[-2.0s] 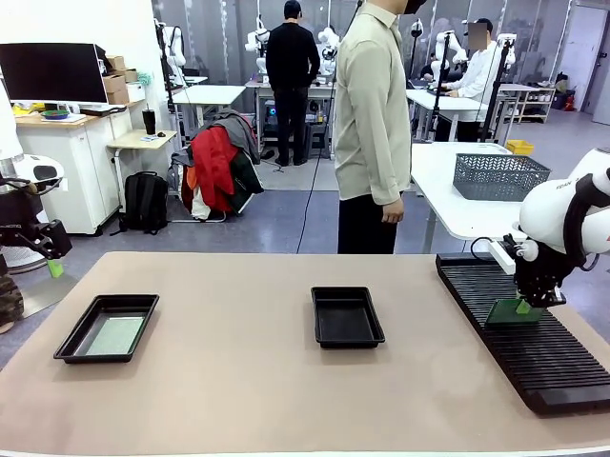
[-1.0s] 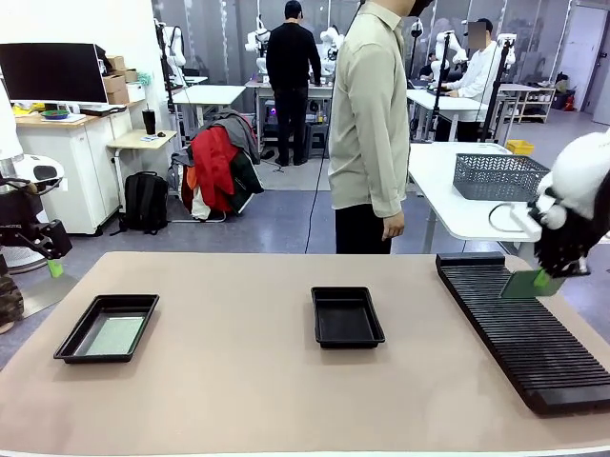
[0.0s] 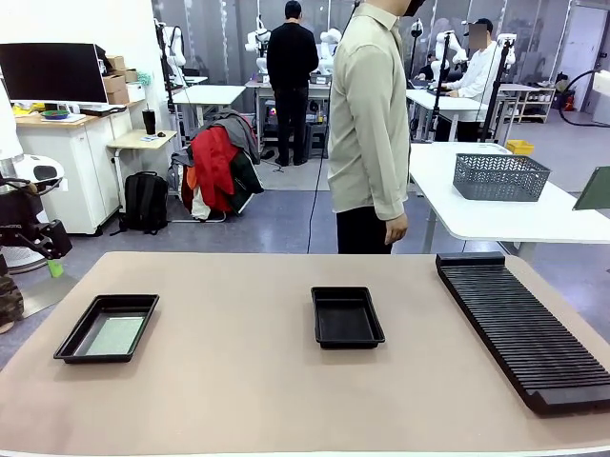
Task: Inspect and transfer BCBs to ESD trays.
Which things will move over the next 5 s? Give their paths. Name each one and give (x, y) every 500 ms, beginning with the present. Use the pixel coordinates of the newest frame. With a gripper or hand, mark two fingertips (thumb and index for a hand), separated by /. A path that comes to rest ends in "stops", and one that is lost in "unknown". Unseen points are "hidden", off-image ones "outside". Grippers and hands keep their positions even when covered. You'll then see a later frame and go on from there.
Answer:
green circuit board: (604, 189) (606, 182) (607, 179) (587, 176) (526, 192) (448, 222) (380, 258) (352, 286) (343, 299) (340, 306) (339, 310)
hand on the left: (405, 233)/(398, 239) (409, 231)/(401, 238) (410, 225)/(401, 234) (412, 220)/(406, 228) (413, 216)/(408, 223) (410, 212)/(404, 219) (405, 213)/(399, 219) (402, 214)/(397, 220) (401, 215)/(396, 221) (400, 217)/(395, 223) (399, 220)/(393, 225)
robot's right gripper: outside outside outside (603, 174)/(604, 175) (534, 180)/(533, 180) (442, 215)/(442, 214) (375, 260)/(375, 259) (350, 287)/(349, 286) (344, 298)/(343, 298) (340, 305)/(340, 304) (339, 308)/(339, 308)

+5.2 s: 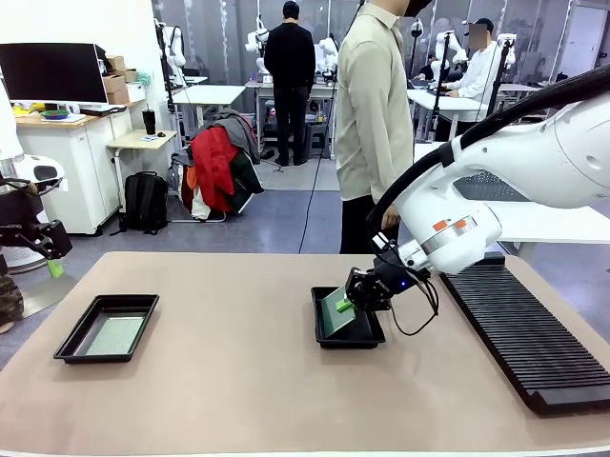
green circuit board: (338, 310) (338, 311) (344, 317) (345, 323) stops
robot's left gripper: (55, 276)/(6, 275) (55, 276)/(6, 275) (55, 276)/(6, 275) (55, 276)/(6, 275) (55, 276)/(6, 275) (55, 276)/(6, 275) (55, 276)/(6, 275) (55, 276)/(6, 275) (57, 275)/(7, 274) (113, 249)/(63, 253) (199, 233)/(149, 238)
robot's right gripper: (339, 308)/(339, 308) (343, 311)/(337, 306) (361, 312)/(339, 299) (392, 302)/(357, 291) (417, 291)/(375, 285) (416, 289)/(375, 283) (416, 289)/(375, 283) (416, 289)/(375, 283) (417, 288)/(375, 282) (439, 284)/(400, 270) (457, 291)/(425, 272)

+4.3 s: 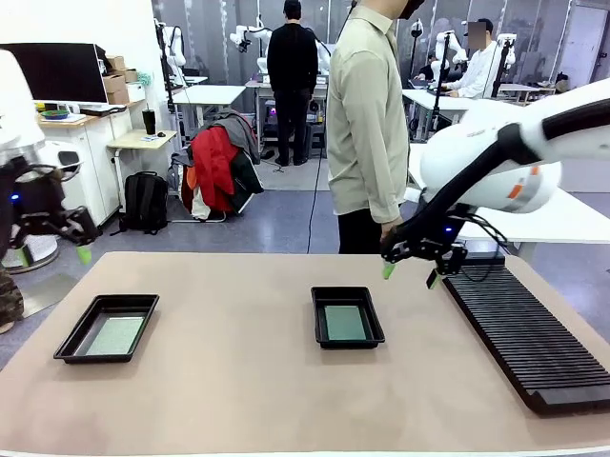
hand on the left: (399, 229)/(394, 238) (396, 229)/(391, 237) (393, 229)/(387, 237) (391, 227)/(386, 235) (392, 222)/(387, 230) (386, 223)/(381, 230) (393, 223)/(388, 230) (396, 221)/(390, 228) stops
hand on the right: outside outside outside (429, 133)/(432, 137) (465, 92)/(467, 96) (464, 90)/(466, 94) outside outside outside outside outside
robot's left gripper: (83, 263)/(32, 264) (165, 236)/(114, 241) (239, 241)/(191, 246) (279, 257)/(236, 262) (305, 270)/(264, 275) (320, 284)/(281, 288) (330, 298)/(292, 299) (331, 309)/(294, 309) (327, 314)/(294, 313) (323, 313)/(297, 313) (320, 314)/(301, 313)
robot's right gripper: (427, 286)/(386, 276) (453, 288)/(418, 270) (464, 295)/(436, 274) (467, 300)/(445, 278) stops

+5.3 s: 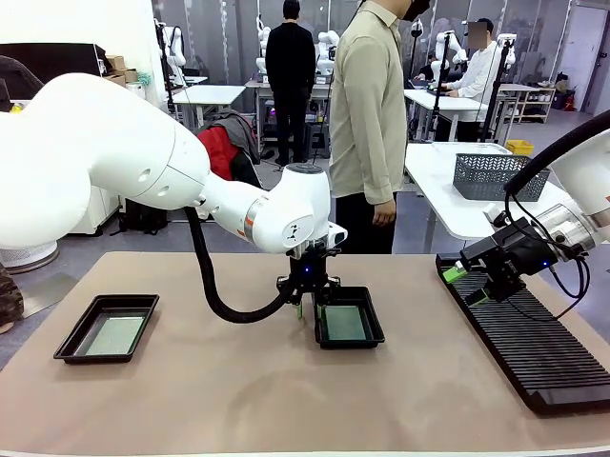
green circuit board: (345, 323) (342, 324) (339, 326) (340, 324) (340, 319) (324, 316) (299, 315) (274, 314) (246, 319) (222, 324) (210, 328)
black plastic tray: (346, 317) (343, 319) (339, 321) (340, 319) (341, 314) (325, 311) (299, 309) (273, 308) (243, 313) (218, 318) (206, 322)
hand on the left: (394, 217)/(389, 224) (397, 226)/(392, 232) (400, 234)/(395, 240) (407, 225)/(399, 241) (412, 220)/(404, 242) (413, 218)/(404, 243) (412, 217)/(401, 244) (412, 216)/(399, 244) (412, 216)/(397, 244) (408, 218)/(396, 243) (403, 220)/(394, 243)
robot's left gripper: (318, 314)/(303, 313) (315, 314)/(307, 314) (313, 315)/(312, 315) (313, 314)/(312, 314) (314, 307)/(313, 307) (314, 301)/(313, 302) (294, 294)/(293, 295) (255, 298)/(253, 298) (217, 308)/(215, 308) (194, 315)/(192, 315) (180, 315)/(179, 316)

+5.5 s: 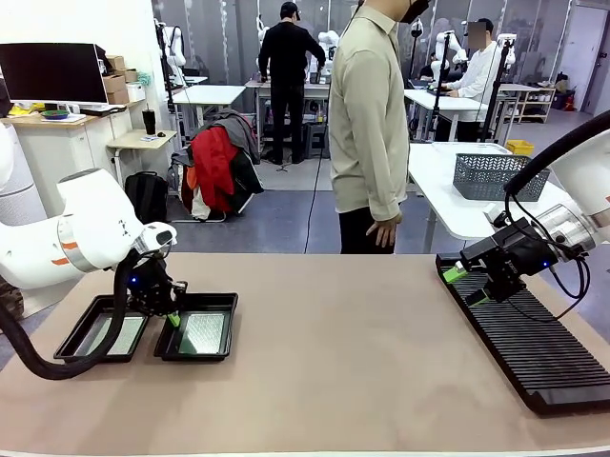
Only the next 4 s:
robot's left gripper: (176, 323)/(174, 323) (177, 325)/(175, 325) (184, 323)/(168, 326) (187, 310)/(152, 315) (176, 297)/(131, 298) (171, 288)/(125, 288) stops

